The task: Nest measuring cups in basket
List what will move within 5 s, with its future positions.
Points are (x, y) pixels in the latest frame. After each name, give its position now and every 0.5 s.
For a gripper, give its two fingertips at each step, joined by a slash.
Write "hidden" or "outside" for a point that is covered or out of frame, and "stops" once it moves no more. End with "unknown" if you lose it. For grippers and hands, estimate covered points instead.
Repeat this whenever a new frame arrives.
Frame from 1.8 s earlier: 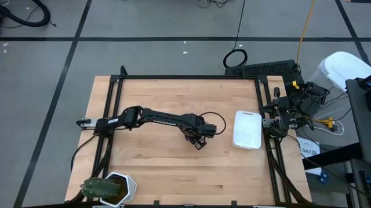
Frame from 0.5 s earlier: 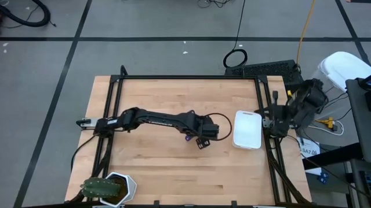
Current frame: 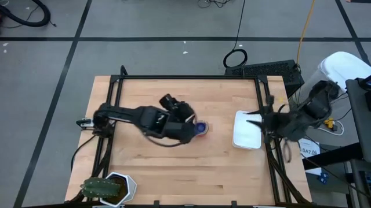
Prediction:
robot's left gripper: (185, 102)/(195, 115) (174, 111)/(185, 125) (157, 119)/(169, 136) (151, 142)/(160, 160) (157, 160)/(162, 179) (194, 206)/outside (207, 181)/(204, 196) (175, 151)/(173, 162) (159, 134)/(158, 144) stops
robot's right gripper: (247, 120)/(248, 114) (224, 137)/(223, 130) (206, 139)/(204, 130) (201, 145)/(198, 137) (201, 143)/(197, 136) (202, 142)/(199, 134) (213, 141)/(211, 133) (214, 136)/(213, 127) (202, 138)/(199, 130) (196, 136)/(192, 130) (194, 138)/(189, 127)

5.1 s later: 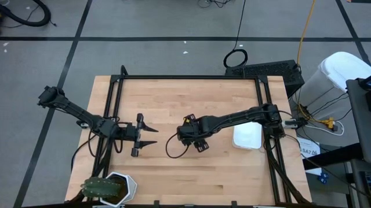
stack of nested measuring cups: hidden hidden hidden hidden hidden (202, 129) (203, 129) (204, 129) (205, 128) (207, 128) (211, 125)
robot's right gripper: (194, 139)/(189, 128) (193, 140)/(189, 129) (193, 141)/(188, 130) (193, 140)/(189, 132) (195, 137)/(192, 130) (194, 138)/(191, 131) (194, 136)/(192, 132) (195, 136)/(193, 132) (197, 136)/(195, 132) (200, 135)/(198, 131) (203, 131)/(201, 127)

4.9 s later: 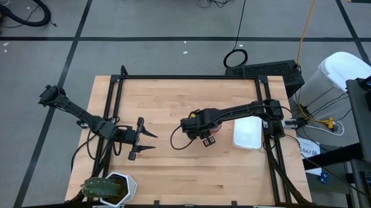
stack of nested measuring cups: (209, 125) (219, 122) (232, 120) (248, 121) (249, 126) (248, 127) (247, 127) (248, 129) stops
robot's right gripper: (201, 132)/(199, 128) (210, 128)/(208, 123) (221, 124)/(220, 119) (237, 117)/(239, 113) (240, 120)/(244, 117) (239, 120)/(243, 118) (242, 117)/(246, 116) (245, 121)/(250, 120) (245, 124)/(250, 124) (244, 125)/(249, 124) (242, 123)/(247, 123)

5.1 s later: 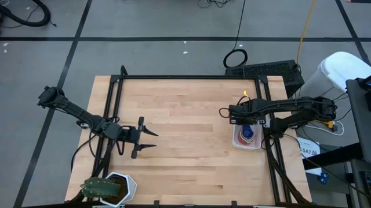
stack of nested measuring cups: (246, 131) (246, 131) (246, 131) (246, 131) (246, 131) (246, 131) (246, 131) (246, 132) (248, 132) (252, 133) (255, 134)
white plastic basket: (248, 130) (248, 130) (248, 130) (248, 130) (248, 130) (248, 130) (248, 130) (248, 130) (250, 131) (253, 131) (257, 132)
robot's right gripper: (241, 122)/(248, 122) (240, 121)/(247, 121) (239, 118)/(247, 119) (241, 115)/(248, 115) (237, 104)/(242, 103) (218, 109)/(218, 108) (223, 125)/(223, 125) (229, 130)/(229, 130) (238, 136)/(238, 136) (243, 138)/(243, 138) (242, 137)/(242, 137)

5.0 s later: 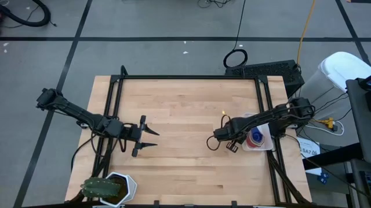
robot's left gripper: (160, 136)/(158, 145) (160, 136)/(158, 145) (156, 131)/(154, 140) (138, 126)/(135, 136) (144, 120)/(142, 129) (147, 116)/(145, 124) (147, 112)/(146, 121) (147, 112)/(146, 120) (148, 111)/(147, 119) (147, 109)/(147, 117) (149, 107)/(149, 115)
robot's right gripper: (242, 137)/(242, 137) (234, 134)/(234, 134) (221, 126)/(221, 126) (228, 121)/(228, 121) (232, 118)/(232, 118) (228, 119)/(228, 119) (226, 117)/(226, 117) (228, 118)/(228, 118) (231, 116)/(231, 116) stops

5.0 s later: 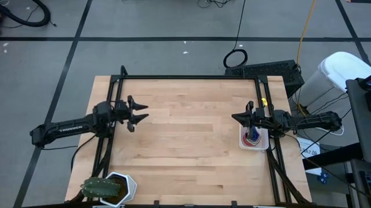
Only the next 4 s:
robot's left gripper: (149, 107)/(149, 115) (149, 108)/(149, 115) (149, 108)/(149, 116) (142, 117)/(140, 126) (139, 115)/(136, 124) stops

